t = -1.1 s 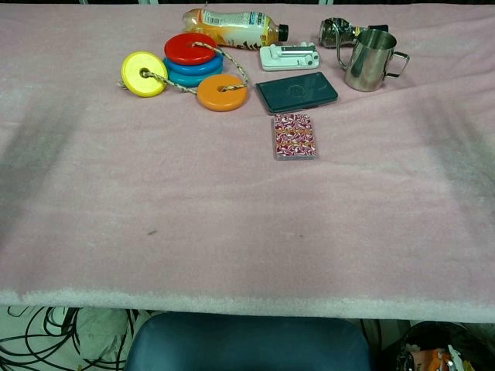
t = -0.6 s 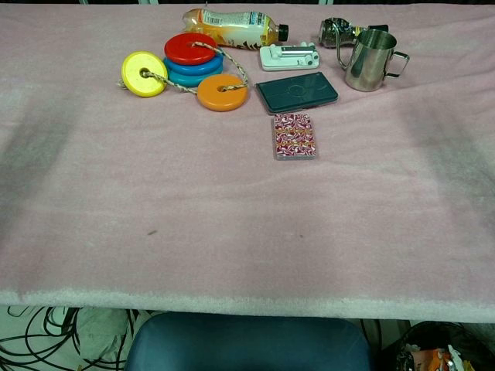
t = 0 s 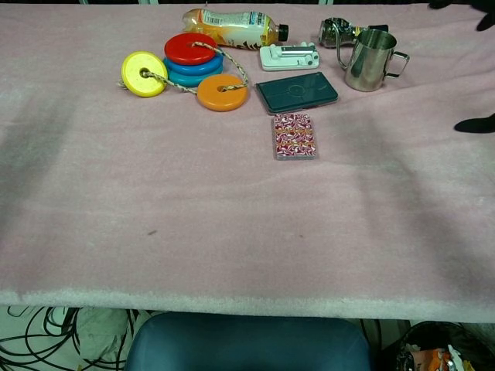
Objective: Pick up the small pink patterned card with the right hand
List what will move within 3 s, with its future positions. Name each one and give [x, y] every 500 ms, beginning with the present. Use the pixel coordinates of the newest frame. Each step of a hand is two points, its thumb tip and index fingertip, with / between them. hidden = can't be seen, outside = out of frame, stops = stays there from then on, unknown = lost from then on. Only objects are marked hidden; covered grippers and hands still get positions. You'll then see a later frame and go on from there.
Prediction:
small pink patterned card pack: [295, 137] [295, 137] [295, 137] [295, 137] [295, 138] [292, 127] [321, 107]
right robot hand: [456, 128]/[430, 6] [359, 150]/[314, 52] [314, 153]/[273, 70] [303, 159]/[268, 84] [306, 165]/[278, 102] [303, 156]/[278, 99] [336, 145]/[309, 74]

